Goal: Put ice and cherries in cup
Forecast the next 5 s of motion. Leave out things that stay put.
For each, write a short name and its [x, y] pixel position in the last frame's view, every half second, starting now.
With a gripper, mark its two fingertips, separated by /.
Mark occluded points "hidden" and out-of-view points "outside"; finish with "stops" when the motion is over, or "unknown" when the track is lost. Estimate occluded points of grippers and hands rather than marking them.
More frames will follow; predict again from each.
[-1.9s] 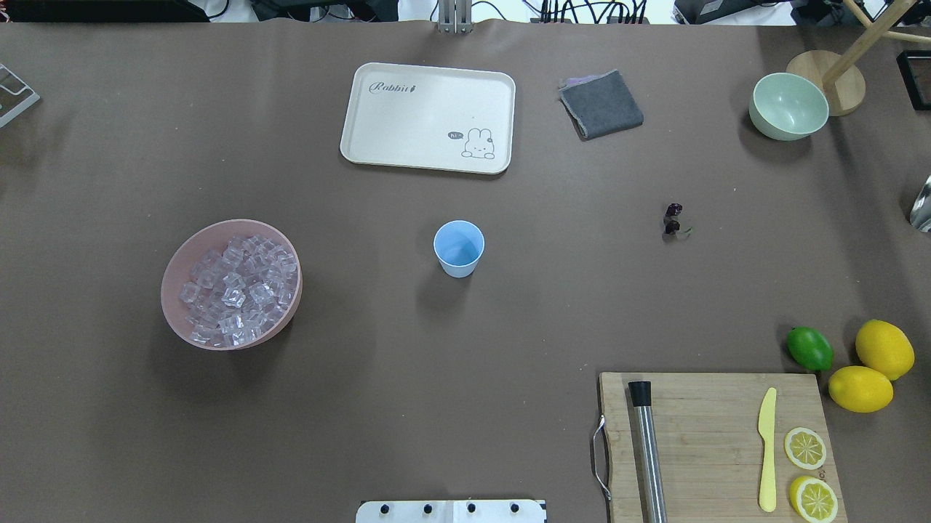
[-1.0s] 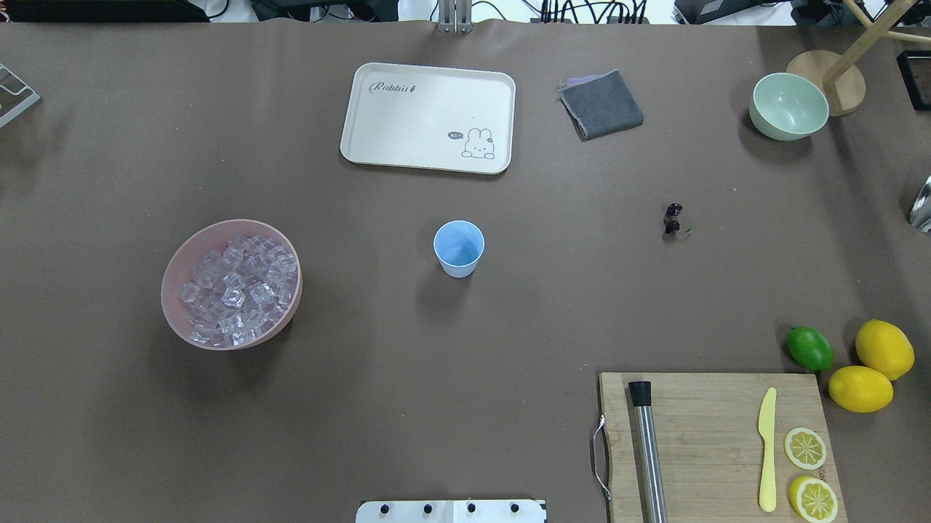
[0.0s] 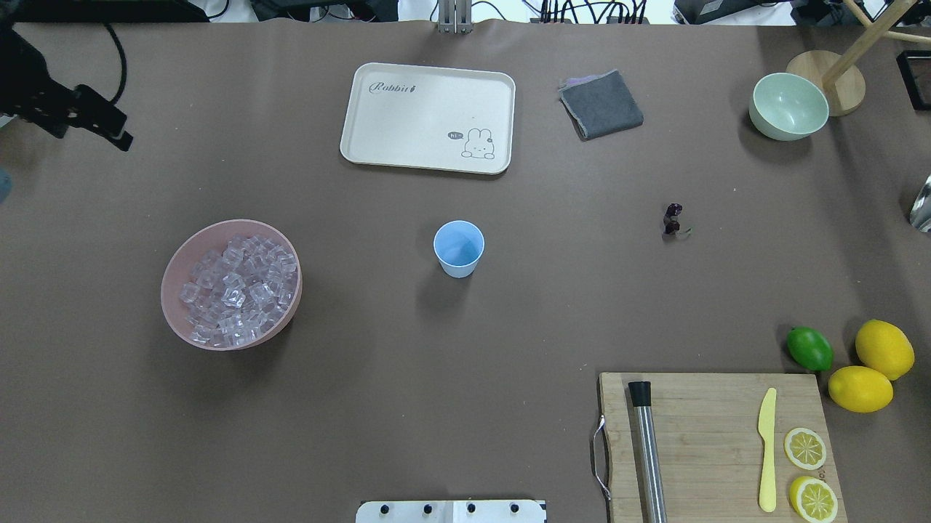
clear ice cube: [234, 296] [234, 296] [234, 296] [234, 296] [234, 296] [234, 301] [234, 304] [233, 302] [292, 272] [363, 236] [428, 222]
robot's left gripper: [88, 135]/[149, 146] [136, 173]/[199, 183] [188, 233]/[248, 242] [213, 272]/[271, 278] [207, 289]/[263, 294] [217, 303]/[271, 306] [230, 305]/[265, 307] [233, 303]/[261, 305] [251, 272]/[280, 274] [335, 216]/[366, 219] [416, 216]/[445, 219]

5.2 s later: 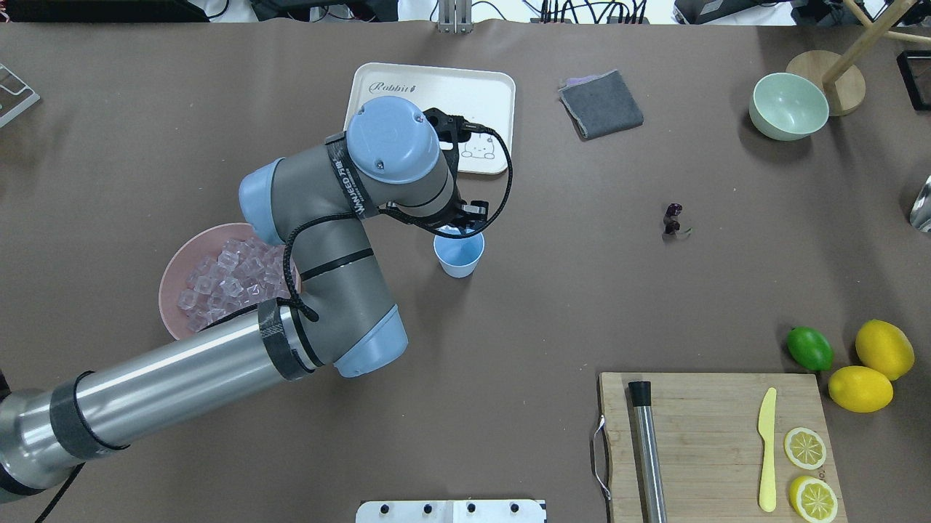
clear ice cube: [454, 232] [462, 239] [463, 240] [460, 248] [455, 265] stops
robot's left gripper: [431, 224]/[459, 227] [445, 231]/[472, 234] [449, 228]/[477, 231] [447, 231]/[476, 234] [409, 226]/[461, 229] [244, 234]/[302, 228] [188, 282]/[246, 268] [194, 314]/[253, 303] [205, 325]/[256, 316] [221, 327]/[250, 322] [227, 326]/[245, 323]

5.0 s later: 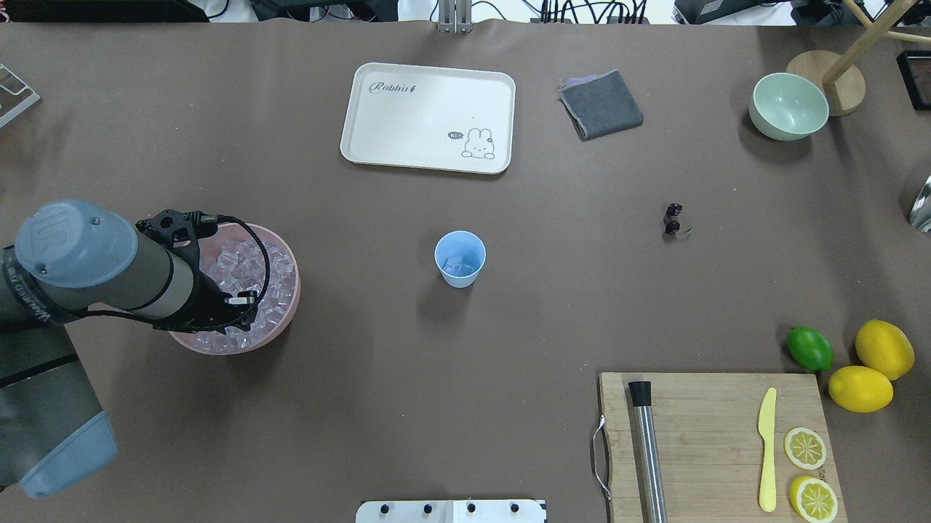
clear ice cube: [227, 327] [243, 312] [332, 233] [419, 216] [455, 235] [460, 256] stops
robot's left gripper: [226, 326]/[246, 323] [231, 314]/[247, 312] [328, 225]/[345, 225] [430, 206]/[447, 205] [444, 234]/[460, 234] [442, 240]/[468, 239] [404, 202]/[462, 198] [257, 160]/[317, 151] [150, 158]/[209, 154] [141, 156]/[200, 154] [141, 155]/[201, 154]
robot's right gripper: outside outside outside outside outside outside outside [892, 156]/outside [716, 188]/[763, 175] [635, 222]/[681, 209] [633, 229]/[678, 215]

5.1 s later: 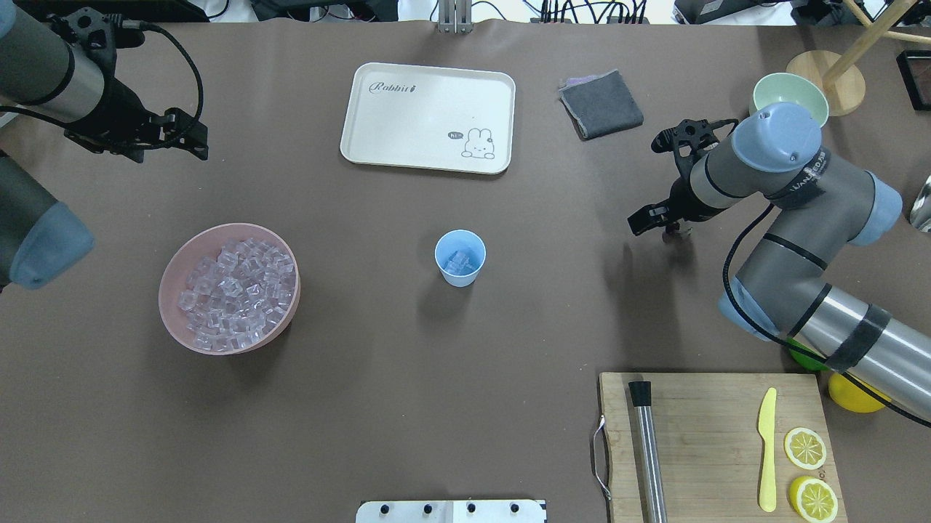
pair of dark cherries: [672, 219] [670, 222] [667, 225] [665, 228] [664, 228] [659, 229] [655, 229] [656, 228] [653, 223] [644, 212] [550, 198]
robot's left gripper: [141, 155]/[201, 154] [141, 156]/[201, 155] [149, 160]/[208, 159] [153, 161]/[211, 159] [153, 161]/[211, 160] [153, 162]/[211, 160] [153, 162]/[211, 160] [153, 162]/[212, 159] [155, 161]/[213, 158] stops
robot's right gripper: [634, 230]/[679, 216] [638, 232]/[678, 218] [652, 226]/[659, 224] [656, 223]/[656, 223] [652, 223]/[657, 222] [640, 225]/[677, 213] [643, 229]/[683, 216] [656, 225]/[664, 222] [659, 223]/[661, 223] [639, 209]/[641, 208] [546, 189]/[548, 189]

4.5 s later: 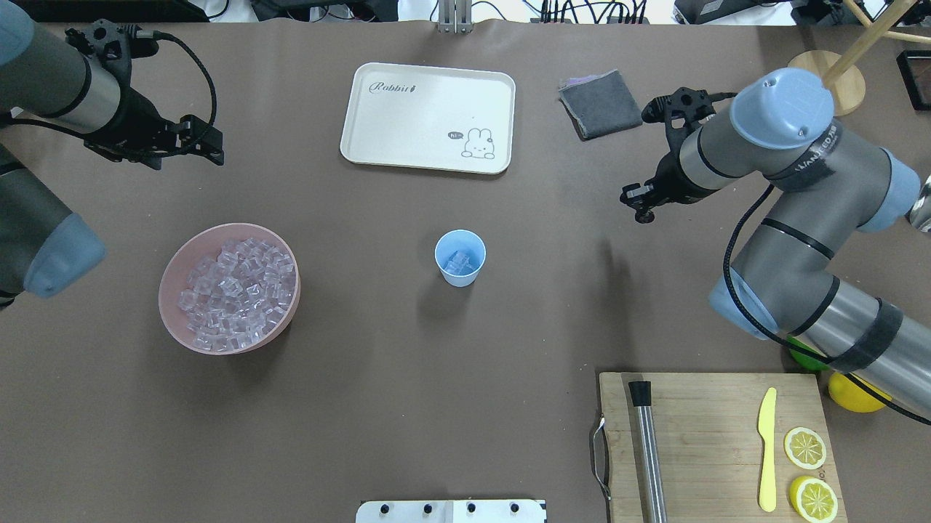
pair of dark cherries: [643, 211] [543, 197] [499, 228] [461, 263] stops
robot's left gripper: [159, 162]/[217, 159] [162, 161]/[220, 158] [166, 167]/[223, 164] [166, 170]/[223, 167] [166, 171]/[223, 168] [169, 172]/[226, 169] [169, 171]/[225, 168] [126, 140]/[184, 134] outside outside outside
robot's right gripper: [634, 206]/[636, 206] [538, 189]/[539, 189] [464, 234]/[466, 234] [452, 255]/[454, 255] [453, 254]/[455, 254] [450, 252]/[461, 252] [445, 218]/[483, 220] [611, 89]/[654, 92] [863, 70]/[900, 65] outside outside

